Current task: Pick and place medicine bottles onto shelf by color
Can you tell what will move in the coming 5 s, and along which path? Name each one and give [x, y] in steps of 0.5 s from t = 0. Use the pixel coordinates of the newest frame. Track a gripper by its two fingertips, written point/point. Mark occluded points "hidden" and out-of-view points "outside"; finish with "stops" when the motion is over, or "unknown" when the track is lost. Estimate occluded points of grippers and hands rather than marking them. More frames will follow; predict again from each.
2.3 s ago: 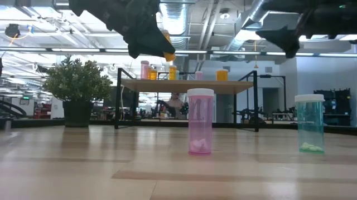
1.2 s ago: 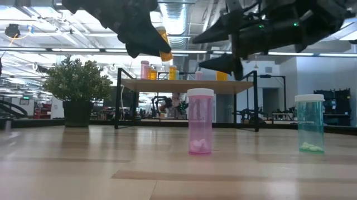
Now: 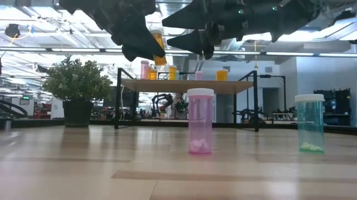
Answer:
orange pill bottle: [158, 48] [159, 47] [153, 50] [149, 53] [150, 52] [150, 52] [152, 56] [162, 61] [178, 65] [191, 70] [191, 73]
robot's left gripper: [164, 60]/[163, 56] [165, 58]/[165, 54] [156, 65]/[155, 62] [154, 66]/[153, 62] [156, 64]/[155, 60] [155, 65]/[154, 61] [152, 70]/[151, 63] [139, 50]/[138, 42] [131, 48]/[128, 36] stops
robot's right gripper: [164, 23]/[168, 43] [155, 23]/[160, 44] [145, 30]/[150, 49] [146, 30]/[151, 49] [147, 32]/[149, 45] [148, 36]/[149, 43] [148, 38]/[150, 46] [162, 27]/[164, 34] [182, 36]/[184, 40] [188, 64]/[191, 67] [187, 69]/[191, 71]

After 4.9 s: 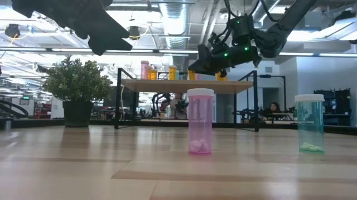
green pill bottle: [310, 124] [310, 124] [310, 124] [310, 124] [310, 124] [310, 124] [310, 124] [310, 124] [298, 132] [287, 137] [278, 137]
robot's left gripper: [132, 47]/[129, 37] [131, 47]/[129, 37] [131, 47]/[129, 36] [132, 46]/[130, 34] [133, 45]/[130, 33] [146, 23]/[144, 8] [165, 12]/outside [166, 21]/[164, 7] [165, 26]/[163, 12] [165, 28]/[163, 15] [164, 30]/[162, 17]
robot's right gripper: [188, 69]/[191, 71] [186, 68]/[190, 71] [192, 58]/[197, 62] [205, 37]/[207, 44] [240, 34]/[235, 47] [273, 46]/[265, 63] [296, 45]/[286, 61] [302, 76]/[293, 86] [307, 95]/[296, 104] [314, 116]/[301, 120] [295, 113]/[279, 114]

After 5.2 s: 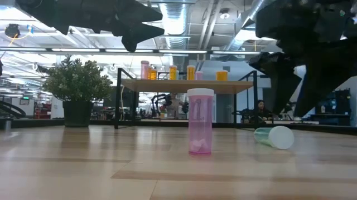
green pill bottle: [274, 137] [274, 137] [268, 137] [264, 136] [261, 135] [263, 135] [268, 135] [262, 131] [249, 107] [223, 64] [210, 57]
robot's right gripper: [296, 114]/[275, 113] [283, 113]/[259, 106] [284, 130]/[259, 121] [275, 138]/[254, 129] [271, 137]/[258, 131] [275, 139]/[259, 132] [280, 142]/[263, 135] [276, 140]/[265, 135] [255, 116]/[246, 113] [218, 59]/[217, 59] [207, 53]/[209, 54]

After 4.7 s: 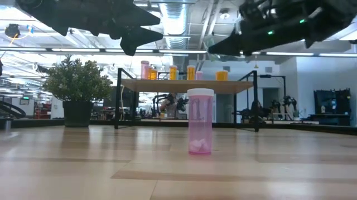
green pill bottle: [213, 48] [208, 62] [203, 72] [205, 74] stops
robot's right gripper: [209, 50]/[210, 51] [205, 62]/[207, 63] [199, 73]/[202, 74] [201, 77]/[205, 78] [201, 77]/[206, 79] [202, 73]/[208, 75] [204, 64]/[209, 67] [209, 31]/[214, 34] [245, 13]/[240, 19] [277, 10]/[266, 18] [255, 53]/[245, 53]

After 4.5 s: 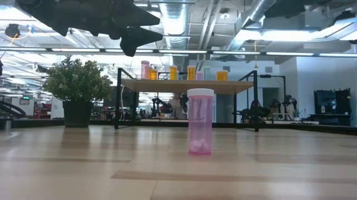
robot's left gripper: [162, 37]/[159, 23] [162, 41]/[163, 28] [162, 39]/[164, 27] [162, 42]/[162, 33] [161, 45]/[160, 36] stops
robot's right gripper: [277, 10]/[266, 18] [255, 53]/[245, 53] [285, 55]/[269, 56] [324, 30]/[306, 41] outside outside outside outside outside outside outside

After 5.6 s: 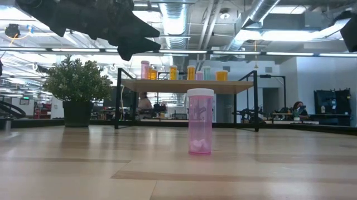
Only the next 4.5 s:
green pill bottle: hidden hidden hidden [269, 62] [231, 55] [228, 70] [226, 74] stops
robot's left gripper: [160, 47]/[159, 36] [160, 47]/[159, 36] [159, 49]/[158, 38] [147, 31]/[144, 20] [134, 28]/[131, 17] [133, 29]/[130, 18] [133, 31]/[130, 20] [133, 30]/[129, 19] [133, 27]/[129, 15] [146, 28]/[140, 14]
robot's right gripper: outside outside outside [256, 51]/[253, 56] [232, 54]/[232, 57] [228, 69]/[228, 72] [224, 72]/[225, 75] [231, 63]/[233, 67] [241, 34]/[240, 41] [243, 12]/[238, 24]

